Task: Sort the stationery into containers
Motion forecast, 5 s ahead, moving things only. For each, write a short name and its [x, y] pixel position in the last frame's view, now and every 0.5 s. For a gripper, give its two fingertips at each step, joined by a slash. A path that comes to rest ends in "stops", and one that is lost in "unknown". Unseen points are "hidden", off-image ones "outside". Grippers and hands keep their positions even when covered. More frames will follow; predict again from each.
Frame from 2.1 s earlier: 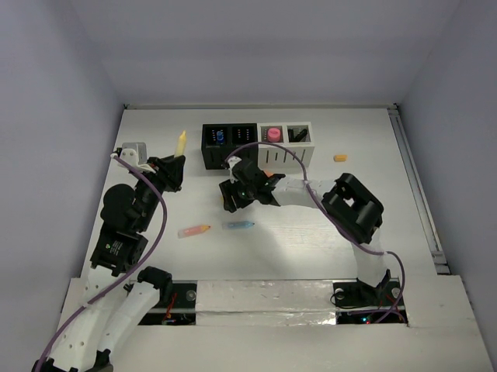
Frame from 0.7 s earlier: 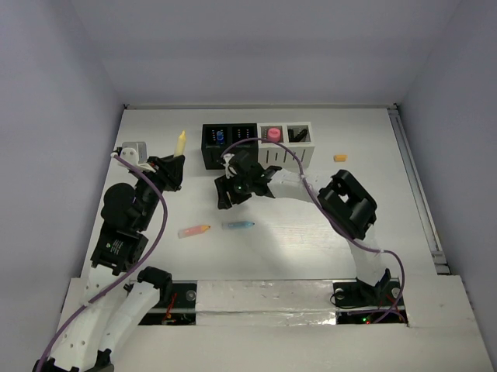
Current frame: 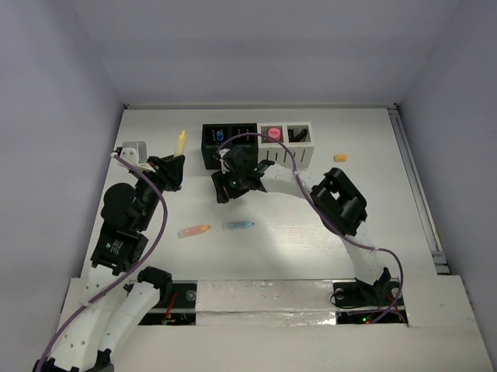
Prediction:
yellow highlighter: [179, 149] [180, 149] [182, 149] [196, 148] [211, 147] [222, 151] [229, 152] stops
yellow cap: hidden [226, 199] [230, 192] [235, 152] [239, 115] [239, 118] [241, 119] [240, 122] [239, 126] [239, 128] [240, 130]
left gripper: [185, 157]/[174, 157] [185, 157]/[174, 157] [187, 157]/[176, 156] [200, 157]/[189, 155] [213, 157]/[203, 154] [223, 161]/[214, 158] [229, 163]/[221, 159] stops
right gripper: [218, 202]/[228, 202] [222, 199]/[230, 197] [226, 194]/[233, 192] [231, 152]/[236, 153] [235, 114]/[238, 118] [235, 117]/[238, 120] [238, 117]/[241, 121] [237, 121]/[240, 124] [236, 124]/[239, 128] [236, 127]/[239, 130] [237, 129]/[240, 133]

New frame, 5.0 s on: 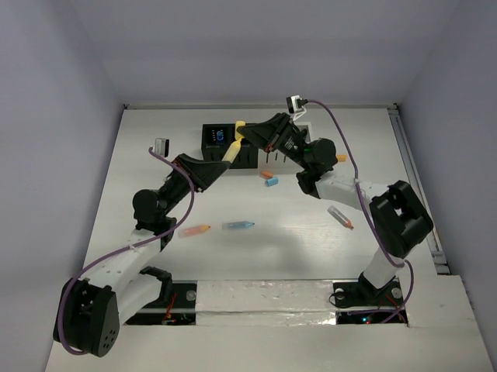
yellow cap: [240, 130] [240, 130] [241, 129] [241, 129] [241, 131] [241, 132] [241, 132] [241, 132] [240, 133] [239, 135] [235, 151]
right gripper: [237, 129]/[240, 133] [237, 128]/[240, 132] [238, 128]/[241, 132] [238, 127]/[241, 132] [238, 129]/[241, 133] [238, 129]/[241, 134] [238, 130]/[241, 134] [238, 130]/[241, 134] [237, 131]/[240, 135] [235, 132]/[239, 137] [241, 145]/[244, 149]

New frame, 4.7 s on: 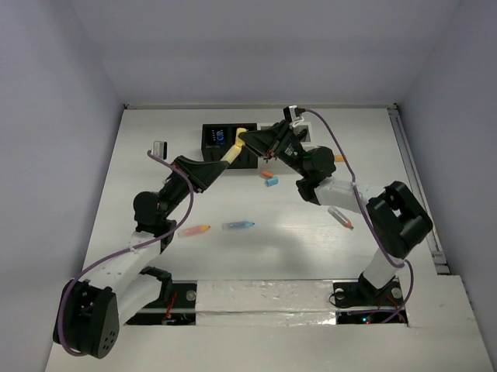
yellow highlighter: [230, 156] [223, 157] [217, 161] [219, 169] [221, 176] [221, 177] [220, 179] [209, 172] [198, 164] [187, 164] [184, 164]
yellow cap: [240, 137] [232, 161] [226, 177] hidden hidden hidden hidden hidden [204, 200] hidden hidden
left gripper: [229, 164]/[221, 160] [222, 166]/[213, 162] [217, 171]/[207, 167] [220, 178]/[210, 174] [222, 185]/[213, 181] [226, 188]/[215, 184] [230, 192]/[218, 188] [222, 184]/[208, 181] [212, 176]/[197, 173] [201, 174]/[186, 172] [198, 174]/[182, 172]
right gripper: [238, 135]/[241, 139] [243, 152]/[246, 156] [244, 166]/[247, 170] [234, 172]/[237, 175] [224, 177]/[227, 180] [220, 175]/[223, 179] [215, 175]/[218, 179] [221, 174]/[223, 178] [225, 174]/[228, 178] [203, 198]/[213, 197] [194, 208]/[208, 207]

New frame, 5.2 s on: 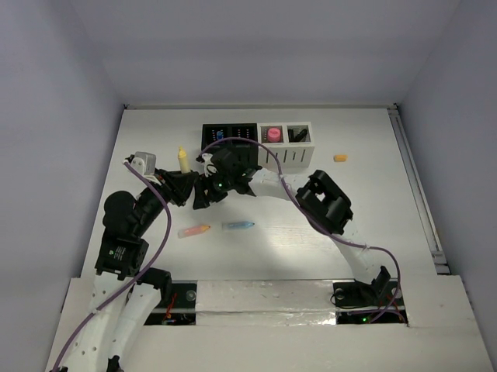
yellow highlighter: [184, 164] [184, 164] [184, 164] [184, 164] [184, 164] [193, 168] [221, 180] [246, 186] [249, 183] stops
yellow cap: hidden [205, 191] hidden hidden hidden hidden hidden hidden [253, 157] stops
left gripper: [198, 174]/[182, 172] [198, 174]/[182, 172] [198, 174]/[182, 172] [197, 174]/[182, 172] [197, 174]/[182, 172] [206, 178]/[191, 176] [233, 190]/[219, 187] [256, 196]/[242, 192] [258, 193]/[245, 189] stops
right gripper: [194, 208]/[207, 207] [193, 200]/[204, 201] [192, 198]/[198, 200] [192, 197]/[197, 200] [198, 196]/[203, 199] [227, 185]/[233, 191] [253, 152]/[259, 162] [258, 153]/[264, 161] [249, 155]/[255, 162] [249, 152]/[255, 158] [245, 153]/[252, 159]

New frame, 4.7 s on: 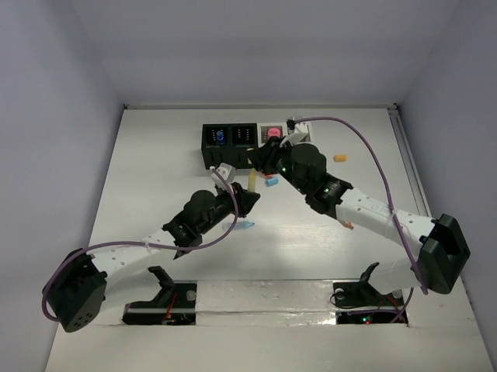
yellow highlighter: [252, 184] [250, 183] [249, 182] [248, 181] [250, 180] [251, 180] [250, 182] [250, 188] [246, 195] [243, 196] [244, 175]
yellow cap: [250, 156] [248, 157] [248, 158] [248, 160] [250, 161] [252, 163] [252, 166] [252, 172] [250, 179] [246, 179] [246, 158]
left gripper: [260, 195]/[248, 191] [260, 193]/[247, 190] [258, 193]/[246, 189] [258, 191]/[245, 188] [260, 190]/[247, 187] [261, 191]/[248, 187] [260, 195]/[247, 190] [257, 201]/[245, 195] [252, 206]/[241, 198] [245, 192]/[234, 186] [223, 184]/[203, 178]
right gripper: [246, 153]/[253, 159] [244, 154]/[252, 159] [243, 155]/[251, 159] [244, 157]/[252, 160] [246, 159]/[254, 161] [247, 161]/[257, 162] [247, 164]/[256, 165] [247, 170]/[256, 171] [245, 177]/[254, 178] [241, 177]/[250, 178] [242, 158]/[250, 157]

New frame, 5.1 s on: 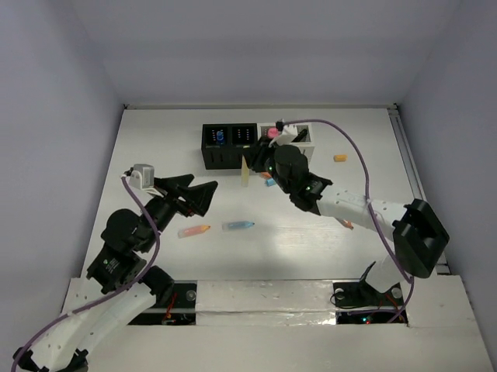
yellow highlighter: [245, 168] [242, 144] [243, 133] [243, 135] [247, 137] stops
yellow cap: [247, 151] hidden hidden [242, 129] [249, 130] stops
left gripper: [217, 183]/[193, 177] [207, 184]/[179, 179] [203, 184]/[174, 180] [205, 184]/[175, 179] [207, 185]/[179, 179] [208, 189]/[186, 182] [209, 192]/[193, 184] stops
right gripper: [243, 151]/[251, 150] [237, 131]/[245, 130] [237, 122]/[247, 122] [235, 128]/[248, 128] [255, 134]/[265, 135] [294, 170]/[305, 172] [325, 201]/[338, 204] [313, 204]/[323, 206] [299, 206]/[307, 207] [293, 205]/[307, 206] [321, 212]/[334, 220]

